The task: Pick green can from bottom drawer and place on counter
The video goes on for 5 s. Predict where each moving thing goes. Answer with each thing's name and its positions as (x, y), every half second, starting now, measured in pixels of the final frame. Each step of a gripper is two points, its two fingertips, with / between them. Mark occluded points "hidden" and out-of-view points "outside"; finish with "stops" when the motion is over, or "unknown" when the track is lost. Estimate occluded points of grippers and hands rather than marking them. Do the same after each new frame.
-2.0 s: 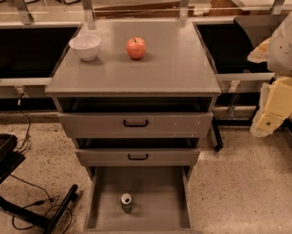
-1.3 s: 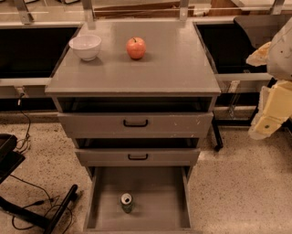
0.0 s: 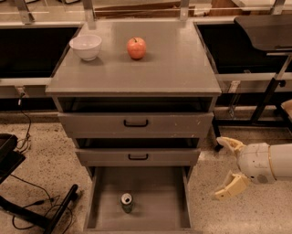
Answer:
white gripper with yellow fingers: (218, 139)/(211, 197) (213, 144)/(206, 197) (200, 147)/(191, 198) (183, 152)/(171, 199) (171, 156)/(158, 202) (161, 161)/(147, 205) (156, 165)/(142, 207) (143, 170)/(130, 209) (136, 177)/(124, 214) (130, 183)/(121, 217) (125, 188)/(119, 213)

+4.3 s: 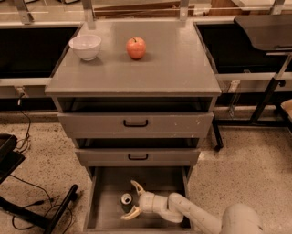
green can: (127, 203) (126, 204) (125, 204) (127, 204) (134, 201) (148, 193) (163, 173) (168, 153) (172, 141) (178, 112) (183, 83)
white gripper with yellow fingers: (131, 181)/(121, 218) (126, 186)/(119, 214) (121, 191)/(118, 211) (120, 193)/(118, 207) (126, 190)/(125, 202) (140, 180)/(138, 192) (154, 158)/(151, 170) (160, 139)/(156, 149) (164, 127)/(160, 136) (170, 95)/(165, 103) (175, 64)/(170, 70)

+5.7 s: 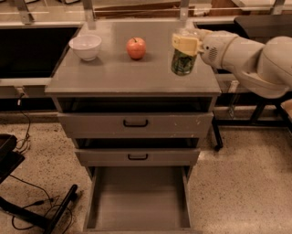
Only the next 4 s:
green can: (185, 52) (187, 56) (187, 58) stops
white gripper with yellow fingers: (178, 33)/(173, 37) (181, 39)/(176, 42) (182, 42)/(177, 45) (182, 43)/(177, 46) (182, 43)/(177, 46) (188, 41)/(172, 48) (194, 37)/(171, 44) (218, 25)/(192, 40) (242, 12)/(214, 36)

